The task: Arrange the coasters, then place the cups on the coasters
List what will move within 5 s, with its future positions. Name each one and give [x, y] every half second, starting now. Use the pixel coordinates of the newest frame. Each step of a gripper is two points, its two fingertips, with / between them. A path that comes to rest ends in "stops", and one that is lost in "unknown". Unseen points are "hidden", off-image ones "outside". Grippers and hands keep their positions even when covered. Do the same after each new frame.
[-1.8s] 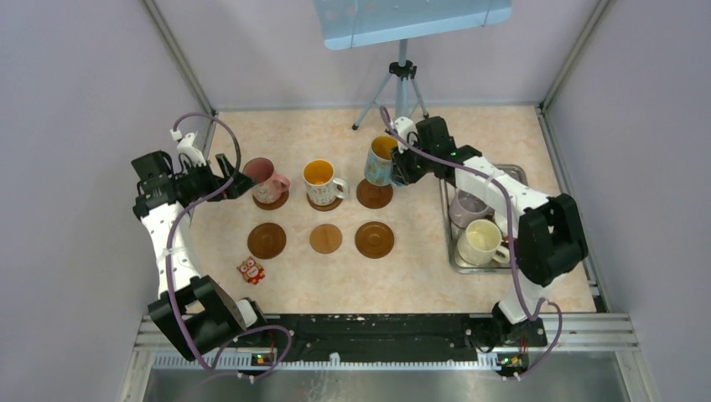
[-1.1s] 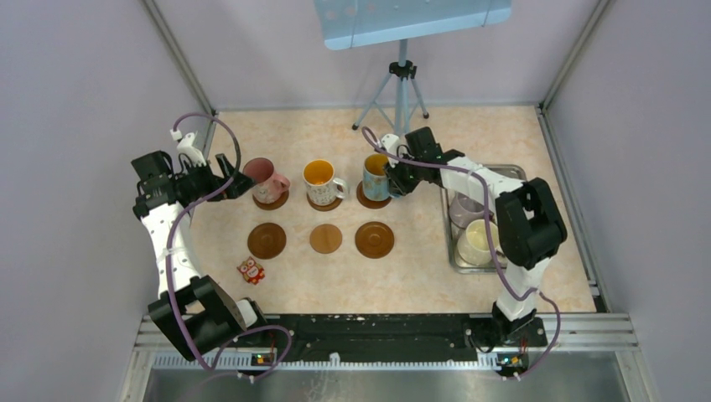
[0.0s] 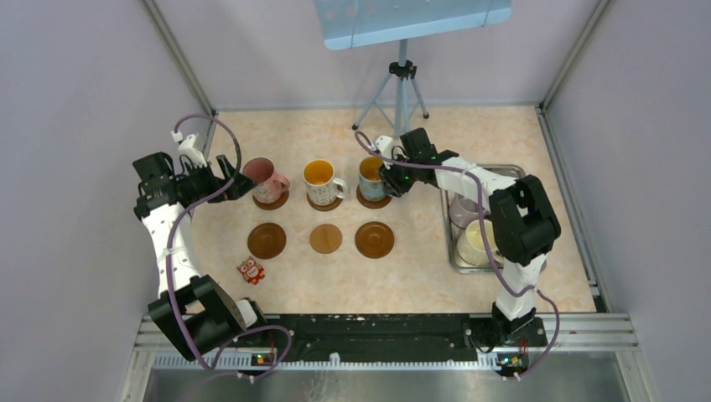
red cup with white interior: hidden hidden [515, 223] [515, 223] [514, 223] [513, 221] [512, 218] [511, 215] [510, 210] [512, 203] [514, 190]
robot's left gripper: [234, 184]/[255, 181] [234, 184]/[255, 182] [234, 189]/[257, 190] [236, 194]/[259, 195] [238, 193]/[261, 195] [241, 193]/[262, 196] stops
robot's right gripper: [385, 191]/[390, 185] [380, 186]/[396, 166] [420, 157]/[441, 142] [484, 173]/[508, 161] [518, 242]/[539, 234] [522, 246]/[537, 239] [516, 252]/[526, 248] [519, 243]/[523, 242] [521, 236]/[525, 235] [528, 222]/[532, 220] [527, 216]/[531, 214]

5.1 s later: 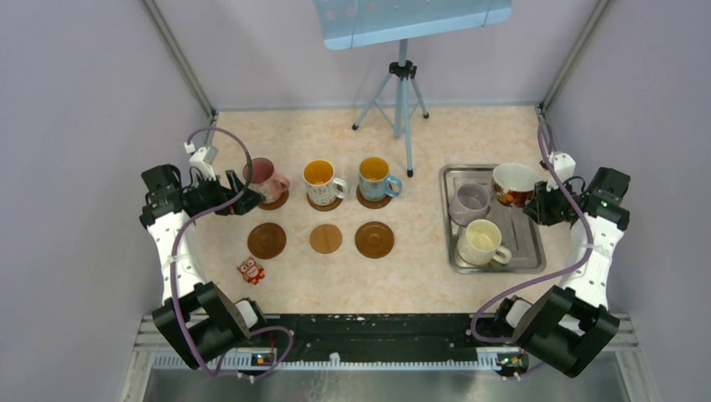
red cup with white interior: [514, 184] [450, 182] [381, 196] [334, 207] [322, 211] [309, 215] [277, 214] [266, 223] [259, 226] stops
robot's left gripper: [244, 195]/[264, 196] [243, 195]/[263, 195] [241, 193]/[261, 191] [237, 193]/[259, 191] [236, 194]/[258, 191] [235, 193]/[258, 190] [227, 195]/[252, 190] [218, 190]/[244, 182] stops
robot's right gripper: [526, 208]/[530, 207] [471, 189]/[475, 187] [400, 215]/[402, 211] [355, 226]/[358, 222] [344, 228]/[347, 224] [330, 233]/[333, 229] [298, 232]/[301, 228] [290, 240]/[292, 237] [279, 242]/[282, 238] [279, 244]/[282, 240] [273, 245]/[280, 238]

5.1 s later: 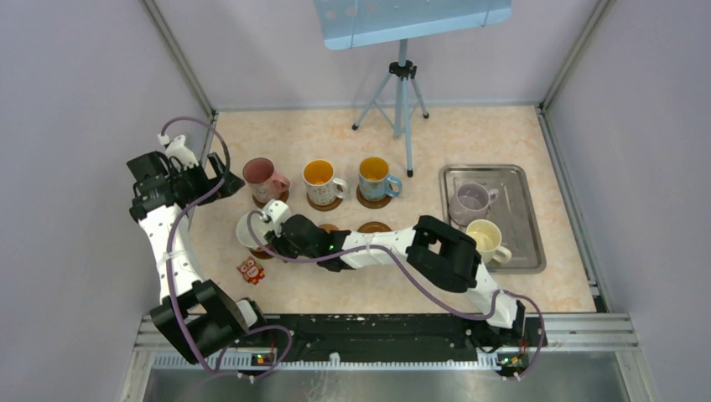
lilac mug: [471, 204] [471, 204] [471, 204] [471, 204] [471, 204] [471, 204] [471, 204] [470, 204] [470, 202] [478, 191] [454, 159]
robot's left gripper: [217, 190]/[242, 181] [219, 188]/[245, 181] [225, 185]/[249, 182] [230, 188]/[254, 187] [234, 191]/[258, 192] stops
robot's right gripper: [272, 247]/[280, 238] [279, 253]/[292, 235] [353, 196]/[364, 177] [485, 177]/[500, 160] [519, 181]/[530, 162] [518, 186]/[523, 164] [500, 198]/[499, 178] [490, 211]/[486, 195] [488, 208]/[487, 203] [499, 200]/[499, 196] [467, 170]/[469, 166]

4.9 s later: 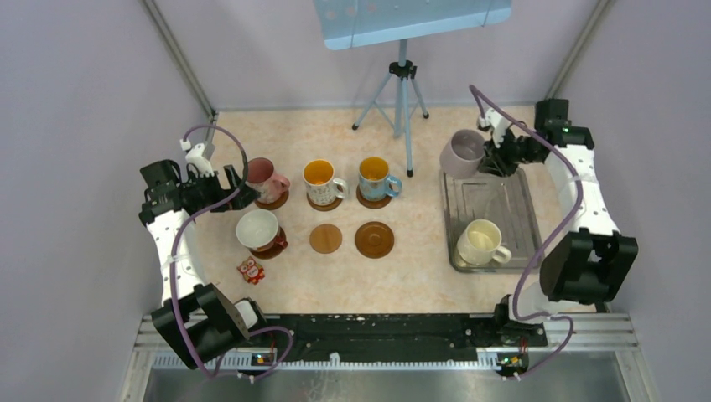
lilac mug: [463, 153] [376, 207] [330, 228] [324, 225] [326, 231] stops
robot's right gripper: [479, 168]/[481, 165] [400, 213]/[401, 209] [350, 233]/[352, 228] [340, 231]/[342, 227] [342, 240]/[344, 236] [339, 242]/[342, 238] [339, 242]/[341, 238] [339, 243]/[342, 239] [335, 249]/[345, 235] [341, 258]/[353, 232] [402, 220]/[411, 198]

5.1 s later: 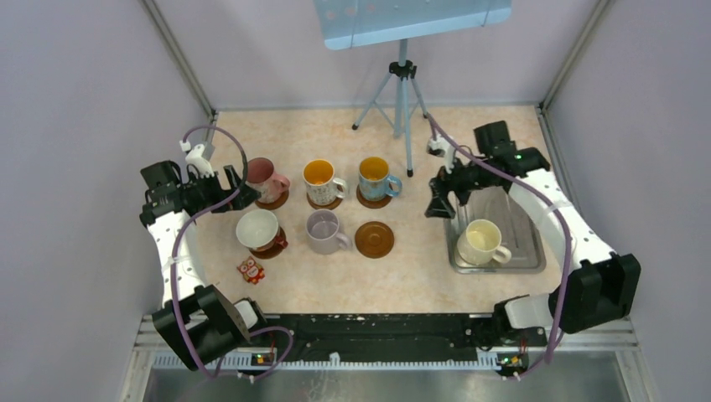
pale yellow mug: [481, 242] [481, 242] [481, 242] [479, 240] [476, 237] [458, 222] [416, 215] [384, 227] [376, 225] stops
robot's right gripper: [425, 214]/[436, 192] [490, 231]/[500, 207] [503, 256]/[510, 233] [496, 261]/[504, 244] [495, 255]/[496, 252] [478, 235]/[480, 232] [431, 226]/[434, 222] [400, 244]/[402, 240] [394, 236]/[396, 232] [394, 241]/[397, 238] [392, 244]/[395, 240]

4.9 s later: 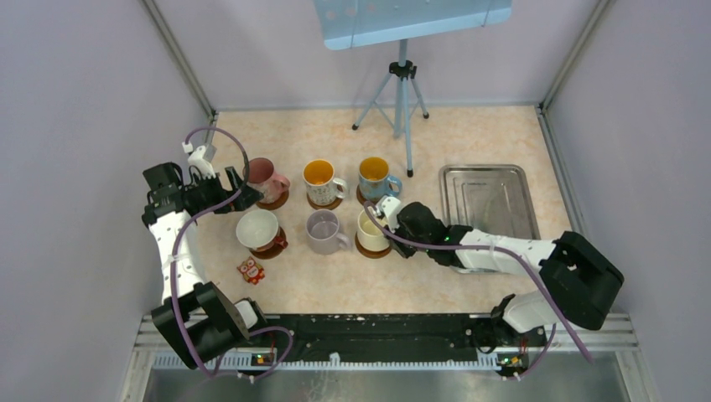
robot's left gripper: [240, 196]/[262, 194] [240, 196]/[262, 194] [240, 196]/[262, 194] [240, 196]/[262, 194] [240, 196]/[262, 194] [240, 196]/[262, 194] [240, 196]/[262, 194] [240, 196]/[262, 194] [240, 196]/[262, 194] [232, 188]/[255, 188] [235, 168]/[261, 174]
robot's right gripper: [391, 243]/[394, 239] [390, 244]/[393, 241] [389, 245]/[391, 242] [389, 248]/[391, 244] [389, 248]/[392, 245] [391, 250]/[395, 245] [382, 255]/[397, 234] [382, 227]/[399, 205] [445, 203]/[466, 189] [495, 212]/[517, 208] [484, 207]/[504, 204]

